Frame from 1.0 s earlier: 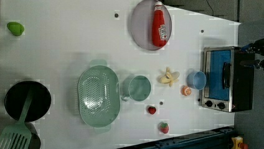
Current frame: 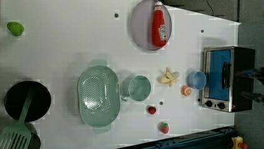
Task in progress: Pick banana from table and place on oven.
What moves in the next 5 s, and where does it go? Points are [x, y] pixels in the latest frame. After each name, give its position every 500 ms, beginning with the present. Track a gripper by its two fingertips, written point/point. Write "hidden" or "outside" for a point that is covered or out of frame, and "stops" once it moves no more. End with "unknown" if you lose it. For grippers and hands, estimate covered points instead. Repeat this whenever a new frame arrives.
peeled toy banana: [169, 77] [169, 77] [169, 78] [172, 79] [195, 73] [219, 68] [248, 63] [262, 67] [260, 74] [255, 79] [250, 80]
black robot gripper: [235, 73]/[241, 94] [191, 69]/[199, 85] [171, 76]/[180, 90] [165, 78]/[172, 88] [189, 74]/[195, 83] [213, 69]/[218, 79] [241, 66]/[246, 75] [258, 67]/[262, 75] [255, 74]/[259, 82] [251, 79]/[256, 86] [250, 75]/[254, 83]

